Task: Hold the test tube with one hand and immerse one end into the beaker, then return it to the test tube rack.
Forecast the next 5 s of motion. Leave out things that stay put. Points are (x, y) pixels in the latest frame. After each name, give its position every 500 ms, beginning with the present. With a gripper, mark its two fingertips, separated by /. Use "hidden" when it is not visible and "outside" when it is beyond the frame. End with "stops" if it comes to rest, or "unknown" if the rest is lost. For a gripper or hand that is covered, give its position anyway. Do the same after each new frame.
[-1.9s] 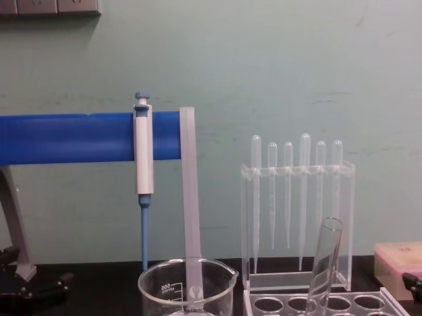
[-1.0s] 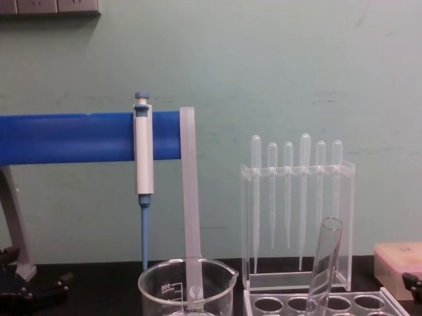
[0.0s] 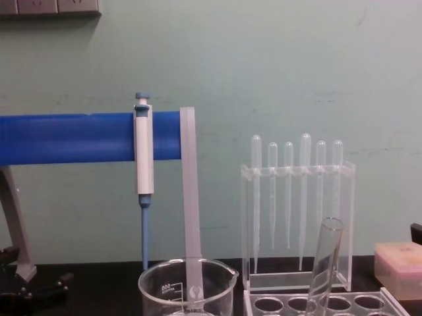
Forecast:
glass test tube: (320, 282) (320, 282) (320, 282) (320, 282) (320, 282) (320, 282) (321, 274) (309, 247) (303, 188) (233, 140) (209, 178)
robot's right gripper: (416, 232)/outside (404, 288)/outside (343, 293)/(356, 237) (306, 285)/(321, 233) (304, 287)/(319, 237) (306, 274)/(315, 244) (312, 264)/(315, 251) (295, 219)/(298, 209) (291, 148)/(296, 141) (222, 96)/(228, 91) (172, 117)/(179, 111)

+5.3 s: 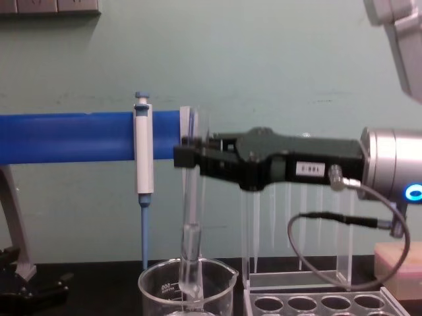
glass test tube: (194, 201) (191, 234) (190, 257) (193, 262) stops
robot's right gripper: (180, 153)/(185, 147) (174, 204)/(180, 195) (174, 227)/(179, 217) (176, 232)/(181, 222) stops

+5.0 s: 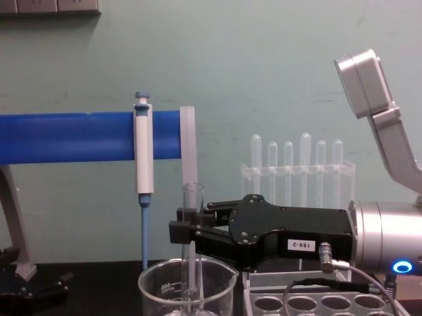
glass test tube: (193, 261) (193, 261) (193, 261) (192, 258) (191, 248) (186, 201) (205, 154) (244, 156) (286, 169) (321, 185) (324, 208)
robot's right gripper: (175, 231)/(181, 220) (175, 231)/(181, 220) (175, 231)/(181, 220) (175, 231)/(181, 220) (176, 218)/(181, 208) (169, 159)/(174, 151) (190, 107)/(194, 101) (228, 98)/(232, 92) (288, 119)/(291, 111) (307, 141)/(310, 132) (311, 168)/(314, 159)

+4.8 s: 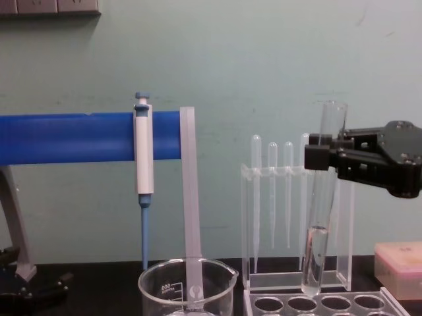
glass test tube: (323, 198) (326, 223) (327, 232) (327, 243) (326, 255) (325, 263) (325, 270) (324, 277) (323, 280) stops
robot's right gripper: (310, 157)/(313, 148) (314, 182)/(317, 173) (315, 192)/(318, 182) (317, 205)/(320, 195) (315, 222)/(318, 212) (314, 240)/(317, 229) (312, 257)/(315, 246) (311, 259)/(315, 247) (306, 270)/(316, 236) (301, 265)/(315, 218) (306, 207)/(325, 161)

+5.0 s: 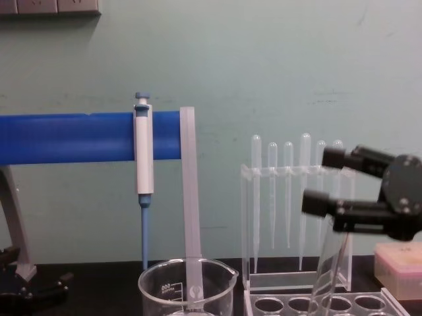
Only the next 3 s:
robot's right gripper: (306, 207)/(325, 161) (363, 158)/(404, 129) (374, 244)/outside (368, 255)/(417, 239) stops

